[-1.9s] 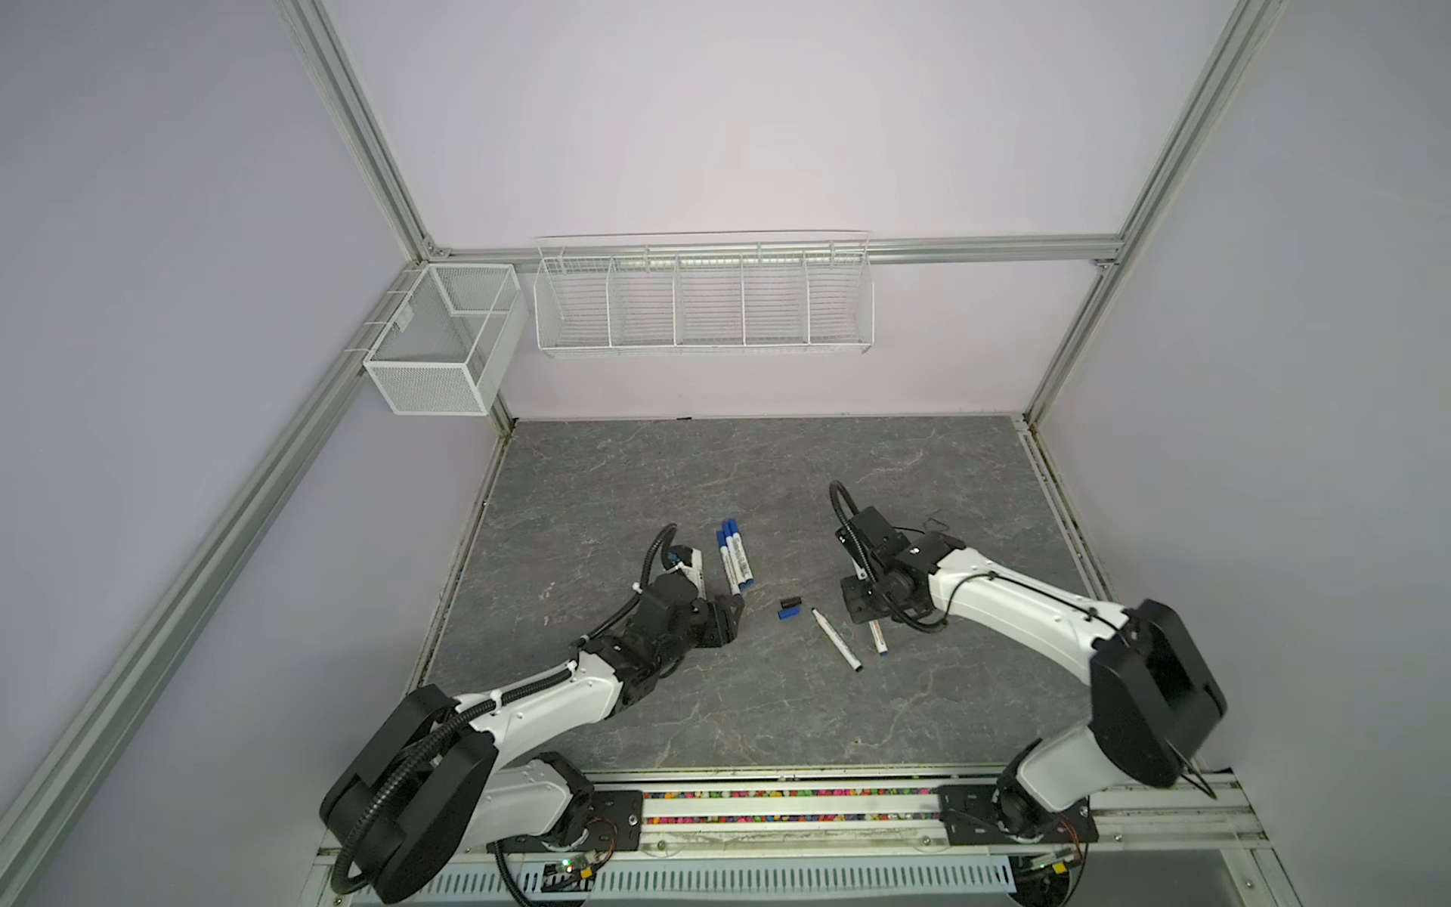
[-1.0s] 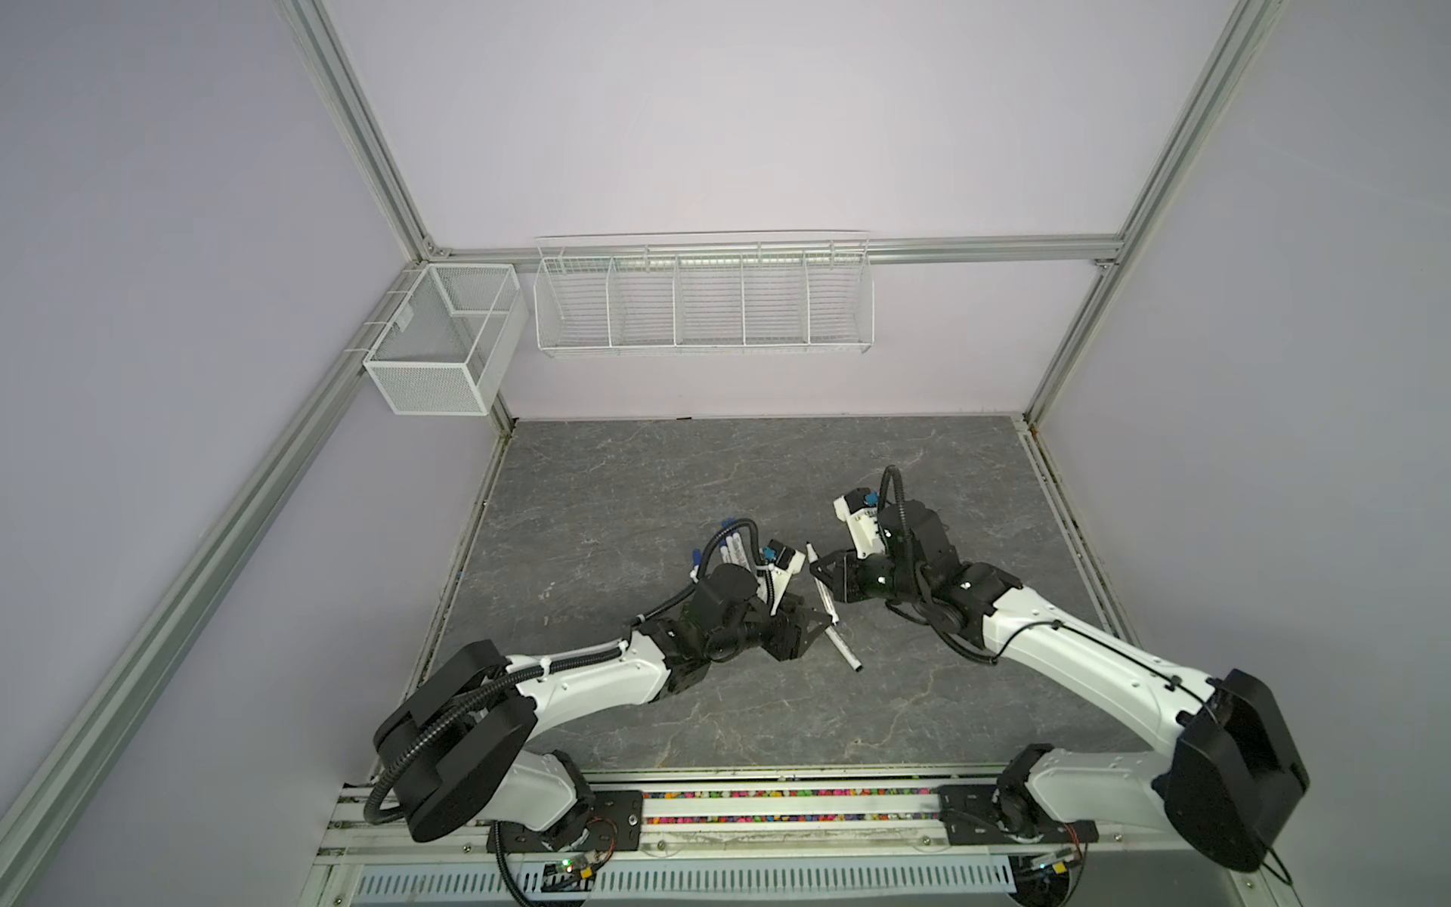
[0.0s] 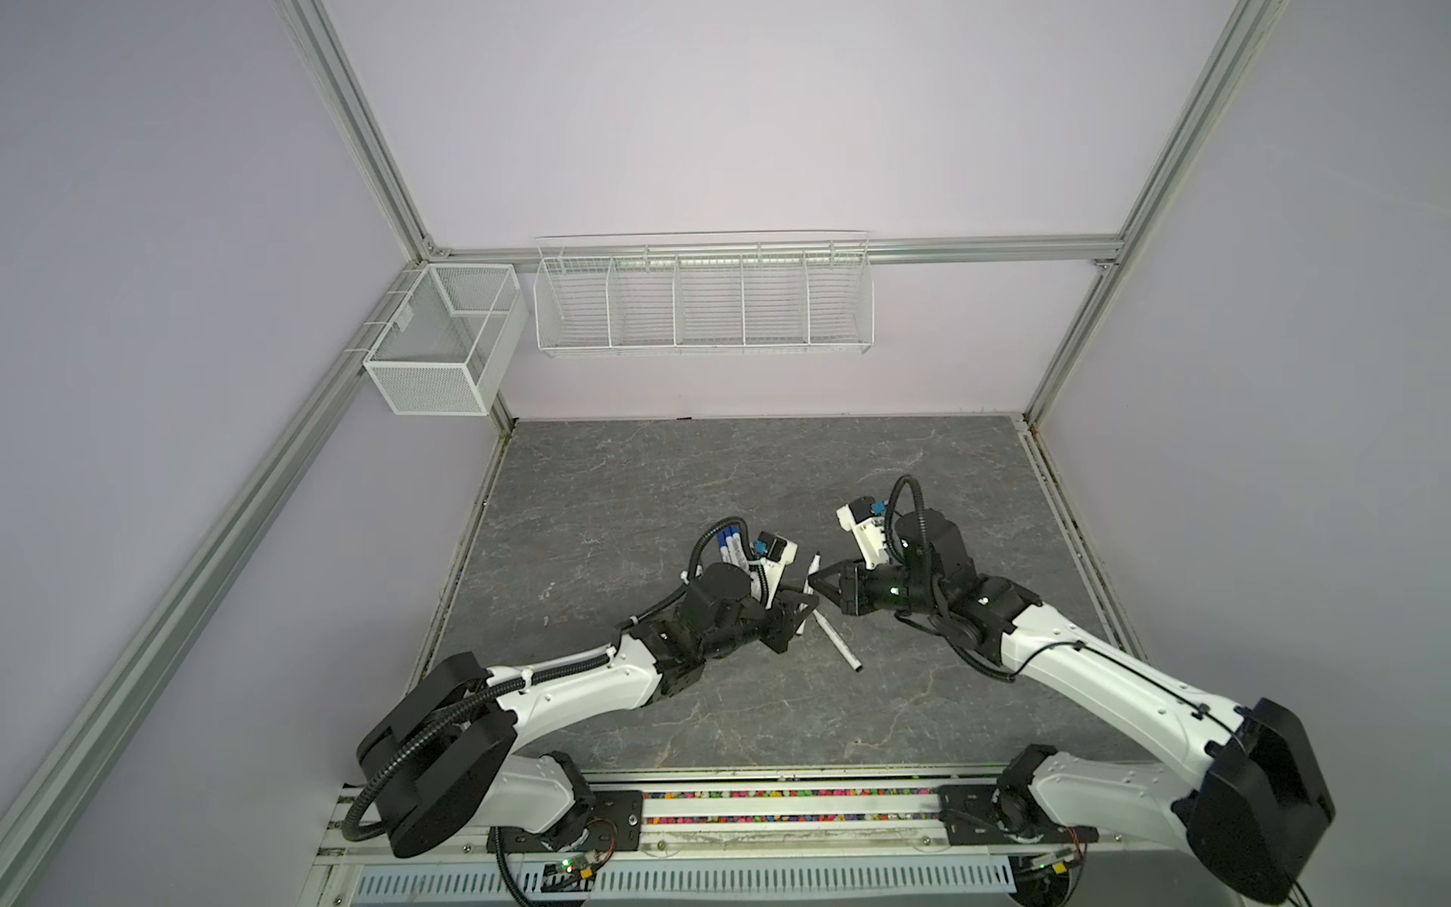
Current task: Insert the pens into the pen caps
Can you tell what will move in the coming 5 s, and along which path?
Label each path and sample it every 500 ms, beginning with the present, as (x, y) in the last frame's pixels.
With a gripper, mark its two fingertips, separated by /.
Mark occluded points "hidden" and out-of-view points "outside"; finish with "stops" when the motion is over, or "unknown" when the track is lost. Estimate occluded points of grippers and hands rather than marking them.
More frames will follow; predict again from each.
white marker pen: (809, 594) (785, 590) (742, 587) (722, 585) (721, 585) (724, 586) stops
white marker pen: (837, 639) (837, 639) (837, 639) (839, 639) (843, 638) (850, 634) (858, 631) stops
left gripper: (809, 596)/(816, 605) (789, 589)/(793, 598) (745, 590)/(753, 598) (724, 593)/(733, 600) (723, 594)/(732, 601) (726, 595)/(735, 602) stops
right gripper: (809, 576)/(816, 590) (804, 595)/(812, 607) (784, 609)/(798, 622) (777, 617)/(794, 621) (780, 620)/(796, 618) (794, 625)/(807, 624) (811, 643)/(822, 643) (819, 661)/(831, 659) (819, 657)/(830, 655) (811, 646)/(823, 646) (802, 639)/(813, 640)

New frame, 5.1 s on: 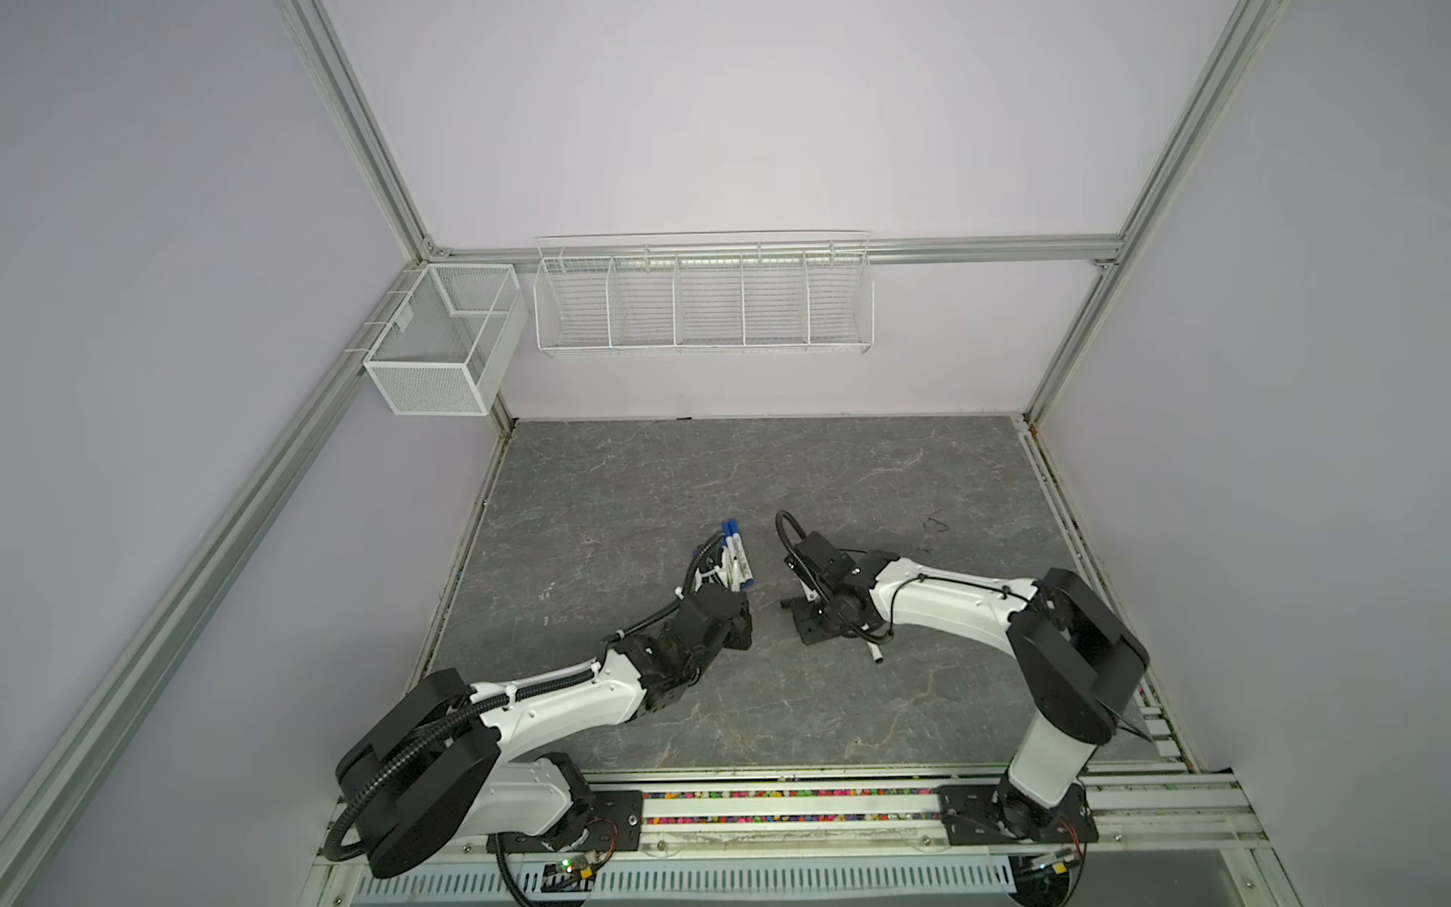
white marker pen: (732, 592) (755, 599) (784, 617) (791, 617) stops
left gripper: (734, 601)/(744, 608) (755, 601)/(764, 608) (784, 619)/(791, 628) (792, 618)/(800, 626) (800, 617)/(808, 624) stops
right gripper: (800, 637)/(812, 639) (807, 567)/(812, 578) (796, 562)/(803, 574) (801, 561)/(808, 572) (807, 560)/(814, 570) (813, 561)/(819, 571) (814, 560)/(819, 570) (812, 552)/(819, 563) (812, 551)/(819, 562) (813, 558)/(819, 568) (811, 566)/(817, 576)

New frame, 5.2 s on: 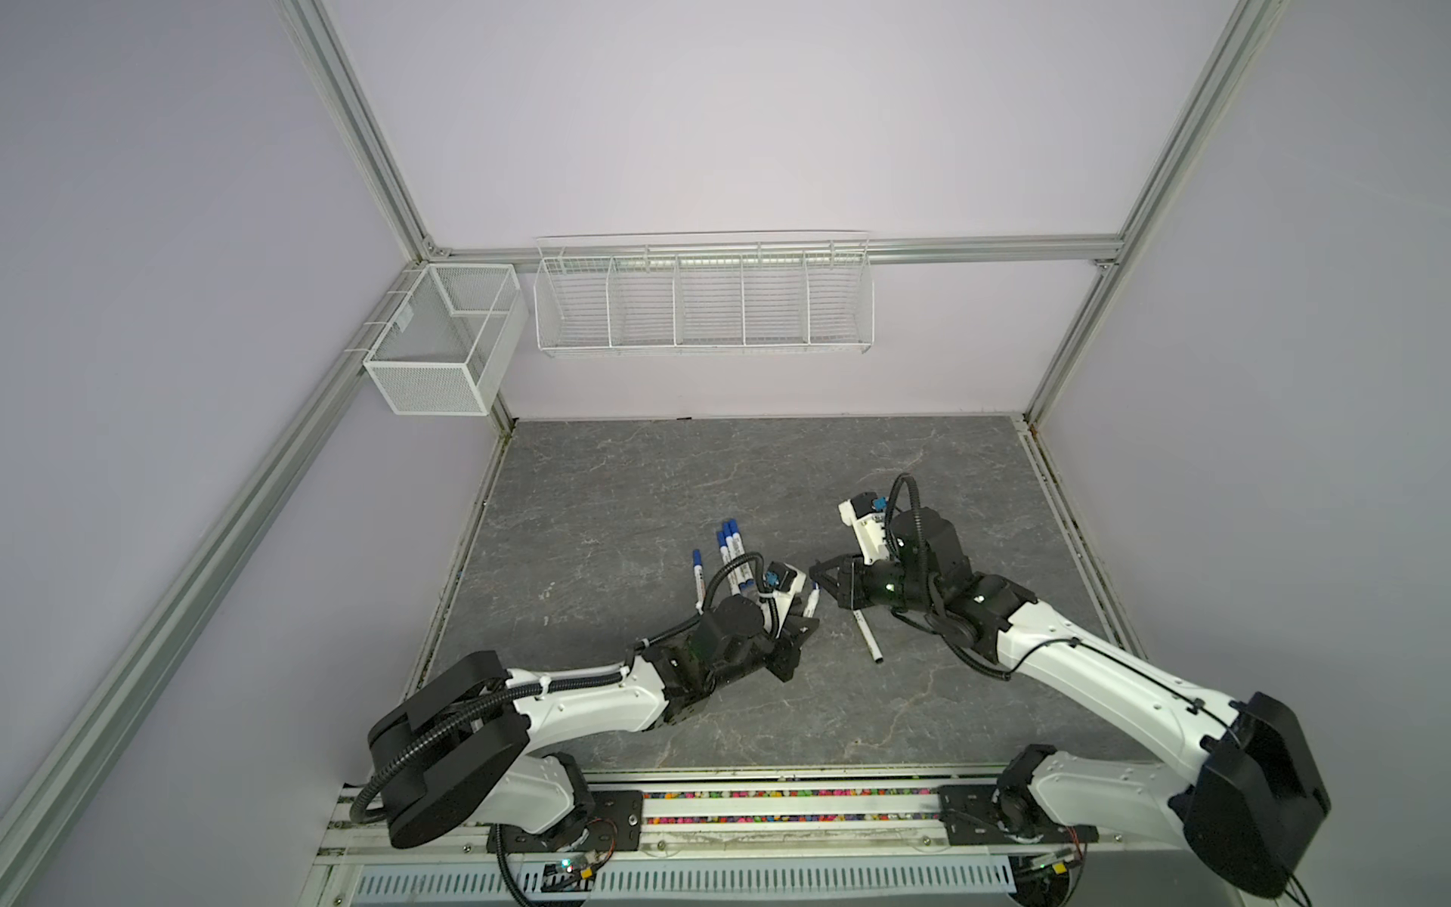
white marker pen: (803, 621) (803, 632) (805, 640) (804, 645) (795, 655) (773, 660) (764, 616) (705, 590) hidden hidden (710, 583)
blue pen cap: (816, 583) (819, 596) (820, 606) (819, 614) (810, 627) (785, 631) (764, 580) (698, 551) hidden hidden (705, 553)
left gripper: (805, 621)/(814, 628) (807, 631)/(816, 638) (809, 638)/(818, 645) (807, 643)/(816, 650) (797, 653)/(806, 660) (776, 656)/(784, 663) (768, 612)/(773, 621) (706, 584)/(713, 593) (686, 589)/(693, 598) (686, 586)/(694, 603) (691, 582)/(700, 608)
right gripper: (809, 569)/(816, 578) (812, 582)/(819, 591) (817, 591)/(824, 600) (821, 600)/(828, 609) (812, 614)/(819, 623) (792, 624)/(799, 633) (795, 593)/(802, 603) (807, 581)/(814, 591) (817, 586)/(823, 597) (830, 594)/(838, 608) (845, 602)/(854, 620)

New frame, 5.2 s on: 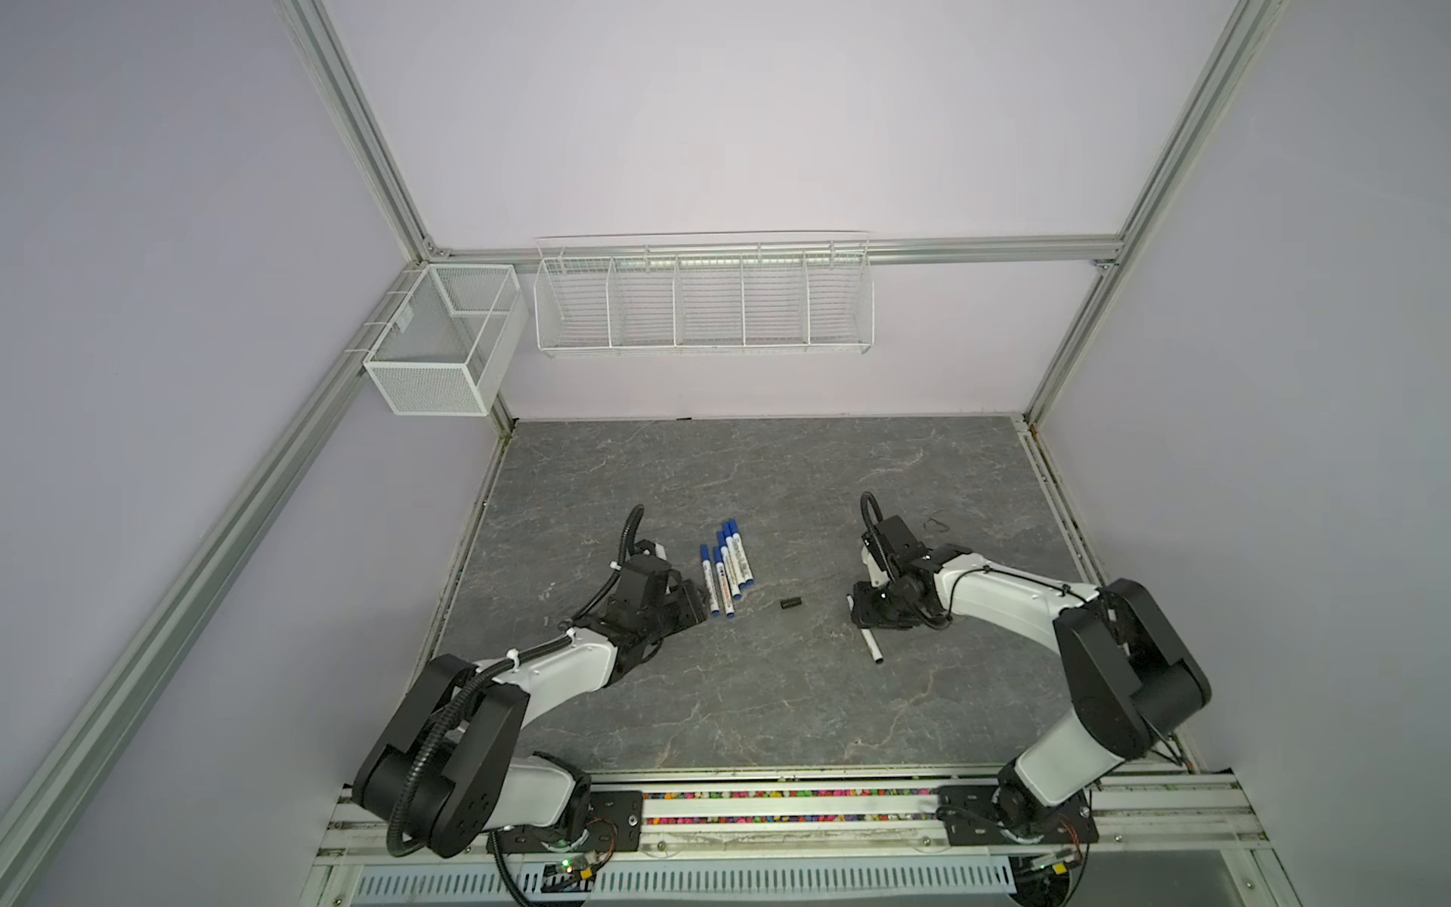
white marker pen: (866, 630) (847, 610) (822, 587) (809, 580) (802, 578) (769, 581) (716, 579) stops
black pen cap: (789, 603) (789, 603) (789, 603) hidden hidden (789, 603) (789, 603) hidden hidden hidden (839, 630)
left gripper: (694, 580)/(703, 610) (748, 596)/(748, 619) (798, 594)/(799, 611) (812, 584)/(825, 600) (805, 584)/(816, 595) (771, 587)/(778, 595) (725, 586)/(735, 593) stops
right gripper: (852, 605)/(862, 626) (837, 597)/(847, 603) (815, 570)/(822, 581) (804, 563)/(811, 575) (800, 561)/(808, 574) (799, 576)/(808, 588) (784, 585)/(797, 598) (774, 601)/(792, 604) (792, 623)/(808, 622) (812, 633)/(827, 633) (824, 627)/(839, 630)

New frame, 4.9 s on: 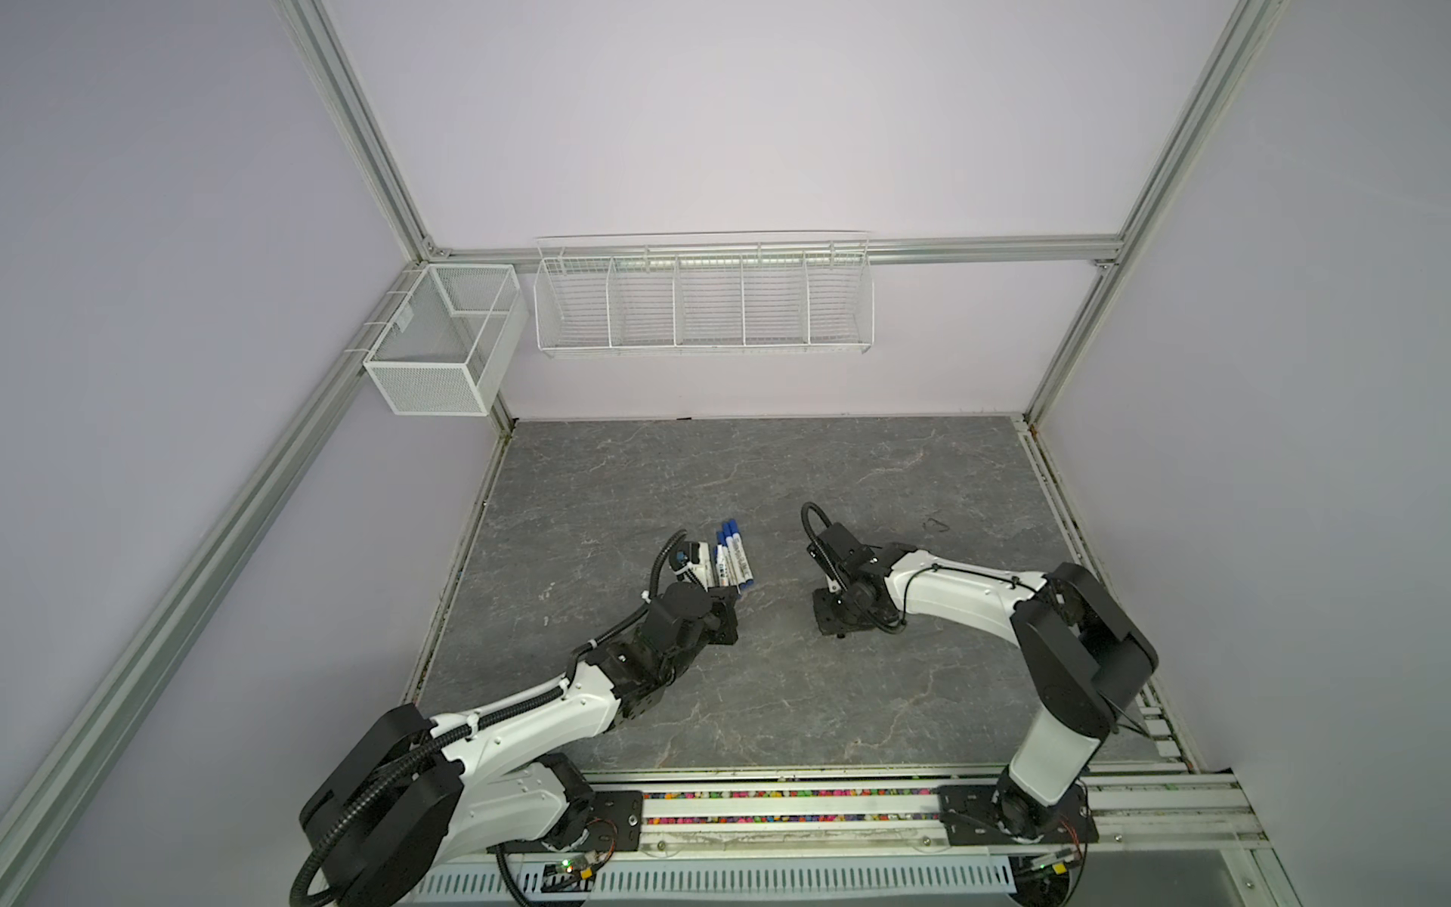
white marker pen: (710, 580) (729, 589) (751, 600) (778, 613) (779, 614) (781, 614) (784, 616) (783, 634) (775, 635) (763, 624) (751, 612)
black pen cap: (839, 630) hidden hidden (795, 559) (793, 565) (793, 571) (796, 577) (796, 597) (787, 597) (772, 582) (758, 568)
left gripper: (721, 590)/(732, 596) (735, 597)/(745, 604) (753, 607)/(762, 614) (780, 622)/(789, 628) (781, 623)/(790, 630) (784, 623)/(793, 630) (787, 622)/(796, 629) (785, 639)/(794, 646) (777, 638)/(786, 645) (765, 624)/(773, 631) (753, 610)/(760, 617)
right gripper: (825, 630)/(841, 633) (821, 614)/(832, 620) (813, 589)/(819, 598) (791, 545)/(797, 557) (788, 550)/(795, 562) (788, 555)/(795, 566) (791, 559)/(798, 571) (794, 583)/(801, 592) stops

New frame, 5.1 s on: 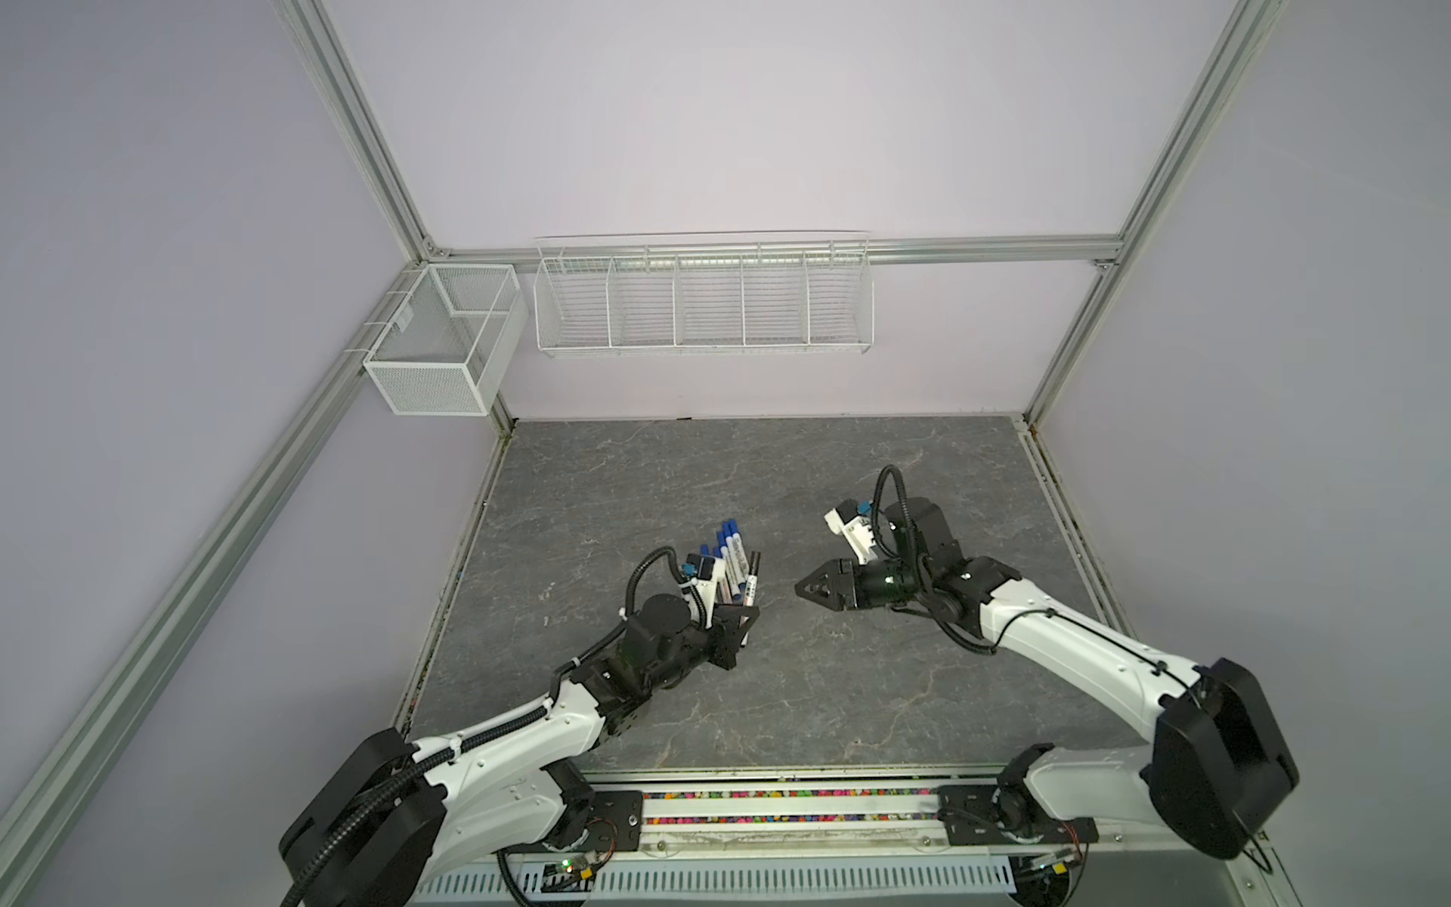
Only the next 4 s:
white marker pen: (748, 610) (692, 576) hidden (698, 590) stops
black pen cap: (755, 565) (687, 537) hidden (691, 560) stops
left gripper: (750, 608)/(757, 614) (691, 585)/(699, 593) (687, 590)/(694, 605) (676, 568)/(682, 599) (654, 543)/(644, 569) (636, 568)/(625, 590) (638, 557)/(626, 579) (608, 531)/(612, 556) (599, 533)/(610, 562)
right gripper: (796, 587)/(803, 596) (825, 573)/(832, 582) (844, 575)/(851, 584) (884, 556)/(891, 570) (914, 528)/(921, 545) (921, 537)/(928, 558) (924, 545)/(931, 567) (943, 553)/(945, 576) (943, 551)/(943, 574)

